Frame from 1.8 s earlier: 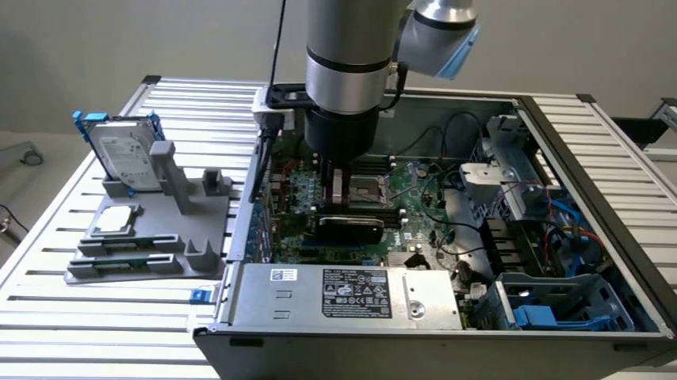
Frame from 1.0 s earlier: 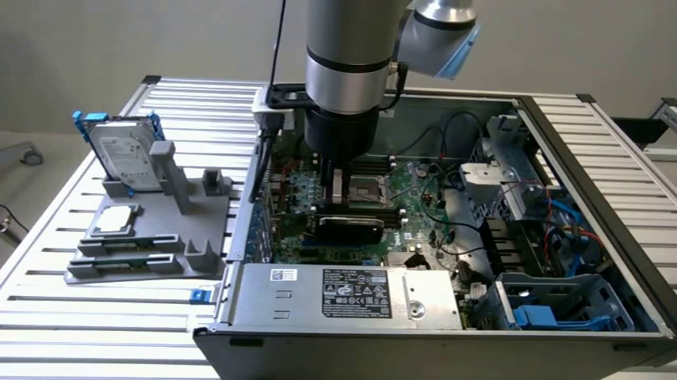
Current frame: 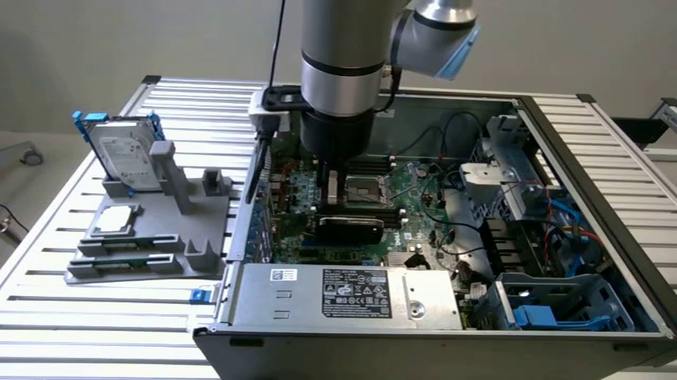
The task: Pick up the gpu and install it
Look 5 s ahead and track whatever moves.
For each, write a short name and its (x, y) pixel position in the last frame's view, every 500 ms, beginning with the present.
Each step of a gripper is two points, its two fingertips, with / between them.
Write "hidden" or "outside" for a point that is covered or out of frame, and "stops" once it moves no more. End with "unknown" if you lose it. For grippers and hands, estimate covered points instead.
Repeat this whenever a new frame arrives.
gripper: (326, 210)/(326, 210) (326, 210)/(326, 210) (325, 210)/(325, 211) (325, 211)/(325, 211) (325, 212)/(325, 212) (325, 212)/(325, 213) (325, 213)/(325, 213) (325, 213)/(325, 214) (325, 211)/(325, 211) (319, 209)/(319, 209) (310, 210)/(310, 210)

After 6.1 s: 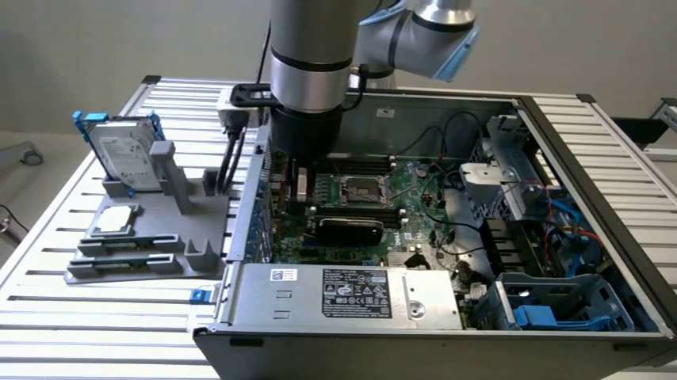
gripper: (297, 211)/(297, 211) (292, 209)/(292, 210) (287, 208)/(287, 208) (283, 207)/(283, 207) (281, 204)/(281, 204) stops

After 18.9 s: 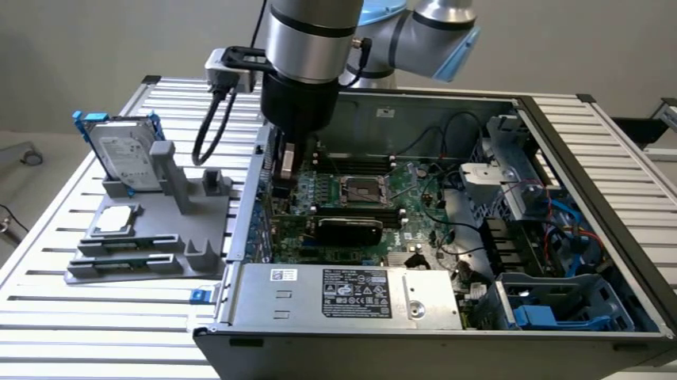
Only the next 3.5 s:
gripper: (280, 194)/(280, 195) (287, 190)/(287, 191) (299, 190)/(299, 190) (309, 190)/(309, 191) (319, 191)/(319, 192) stops

